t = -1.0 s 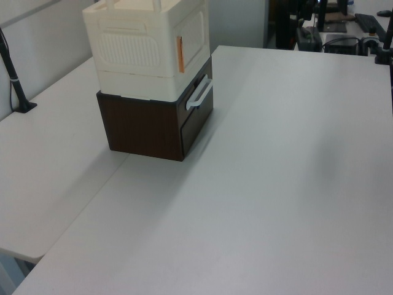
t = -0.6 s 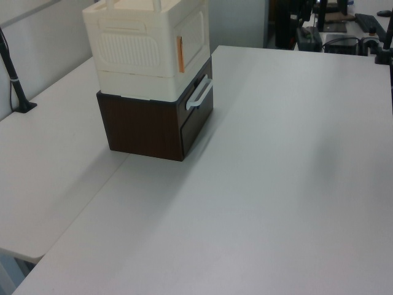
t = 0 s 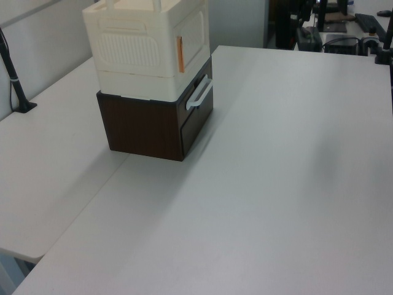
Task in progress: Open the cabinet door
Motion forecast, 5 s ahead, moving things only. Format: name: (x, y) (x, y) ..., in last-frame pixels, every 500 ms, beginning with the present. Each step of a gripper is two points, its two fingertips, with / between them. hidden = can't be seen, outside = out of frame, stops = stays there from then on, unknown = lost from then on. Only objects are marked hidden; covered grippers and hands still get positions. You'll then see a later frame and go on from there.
cream cabinet door with orange handle: (190, 41) (190, 41) (190, 41) (190, 41) (190, 41) (190, 41) (188, 41) (188, 41) (201, 42) (224, 39) (238, 33)
gripper: (306, 20)/(295, 26) (305, 20)/(294, 27) (287, 16)/(276, 23) (244, 28)/(235, 35) (208, 41)/(199, 50) (186, 44)/(176, 52) (178, 50)/(174, 53) (177, 51)/(176, 53) (202, 50)/(200, 52) (250, 46)/(248, 49) (299, 30)/(291, 38)

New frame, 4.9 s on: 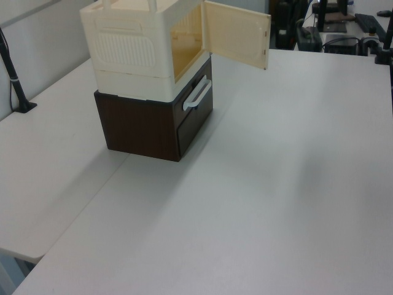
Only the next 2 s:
cream cabinet door with orange handle: (236, 34) (243, 30) (244, 28) stops
gripper: (288, 35)/(281, 43) (312, 24)/(304, 32) (312, 26)/(305, 34) (311, 28)/(303, 36) (310, 29)/(303, 37)

